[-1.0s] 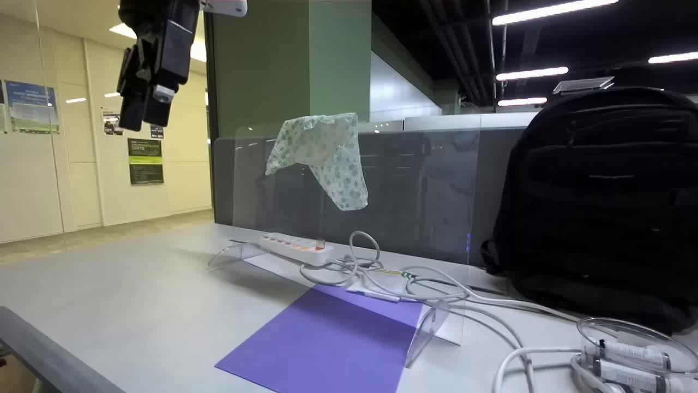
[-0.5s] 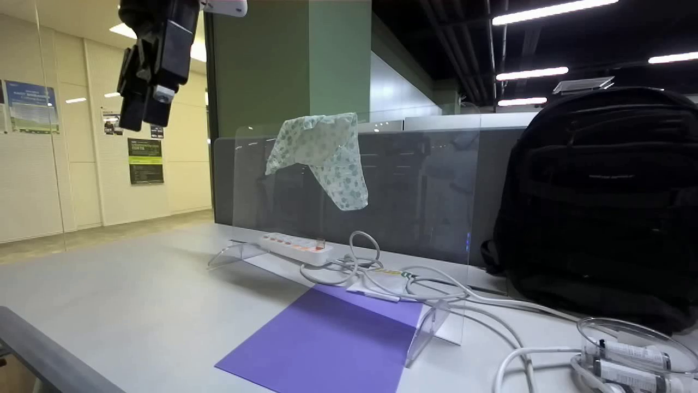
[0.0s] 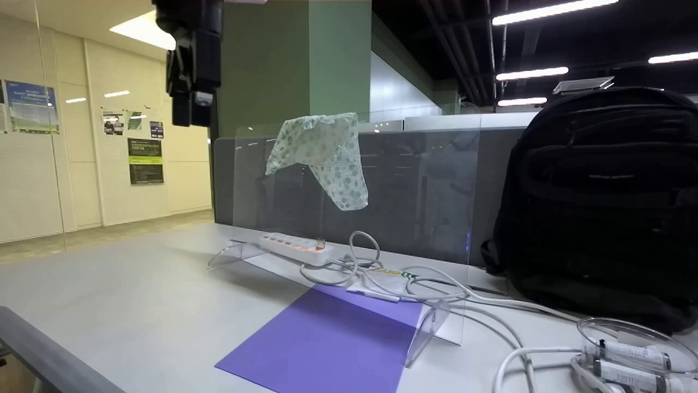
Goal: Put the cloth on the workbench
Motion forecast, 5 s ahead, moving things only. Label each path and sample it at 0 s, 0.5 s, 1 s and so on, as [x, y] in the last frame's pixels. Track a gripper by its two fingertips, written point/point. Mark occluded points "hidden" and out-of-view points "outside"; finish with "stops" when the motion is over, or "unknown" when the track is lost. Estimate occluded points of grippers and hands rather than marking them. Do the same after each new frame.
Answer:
green patterned cloth: [323, 156] [323, 156] [323, 156] [323, 156] [323, 156] [323, 156] [323, 156] [321, 155] [300, 187] [269, 236] [238, 284]
black robot gripper: [181, 124]/[201, 124] [217, 118]/[241, 116] [253, 112]/[282, 108] [287, 106]/[320, 101] [289, 113]/[323, 110] [290, 120]/[325, 118] [294, 126]/[314, 126] [296, 131]/[303, 131] [277, 153]/[281, 153] [248, 184]/[253, 184] [218, 214]/[226, 214]

